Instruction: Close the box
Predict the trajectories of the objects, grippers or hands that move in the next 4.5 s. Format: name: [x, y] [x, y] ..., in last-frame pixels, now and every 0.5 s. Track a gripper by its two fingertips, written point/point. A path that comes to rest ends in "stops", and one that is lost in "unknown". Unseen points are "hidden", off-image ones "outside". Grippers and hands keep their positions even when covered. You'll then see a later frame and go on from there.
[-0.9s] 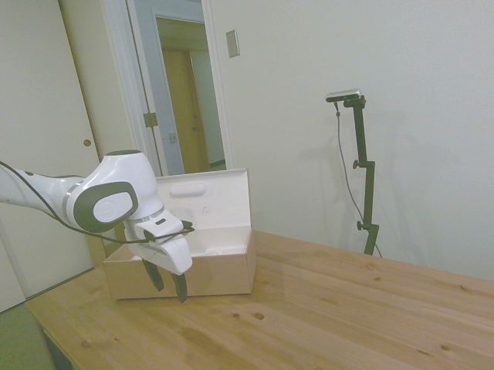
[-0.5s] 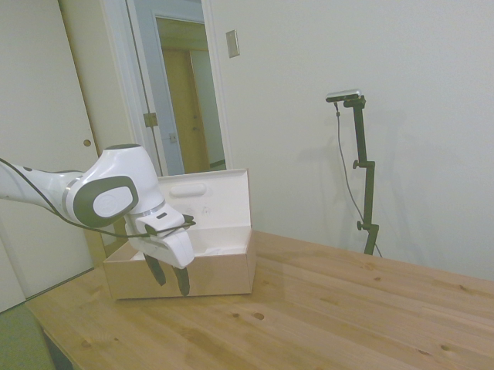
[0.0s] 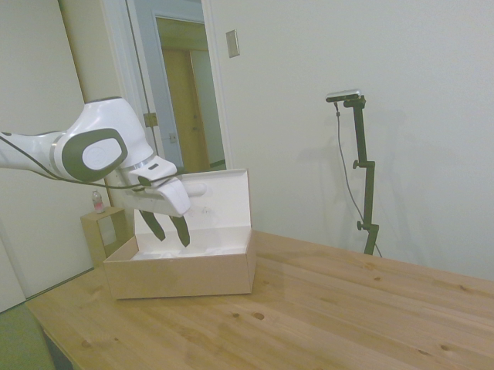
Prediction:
gripper: [186, 242]/[164, 236] [191, 195]/[167, 196] [193, 165]/[170, 170] [205, 151]/[183, 158] [214, 156]/[193, 163] [222, 164]/[201, 171] [221, 163]/[201, 170] [227, 168]/[208, 174] [224, 179]/[204, 185] [202, 193]/[181, 198]

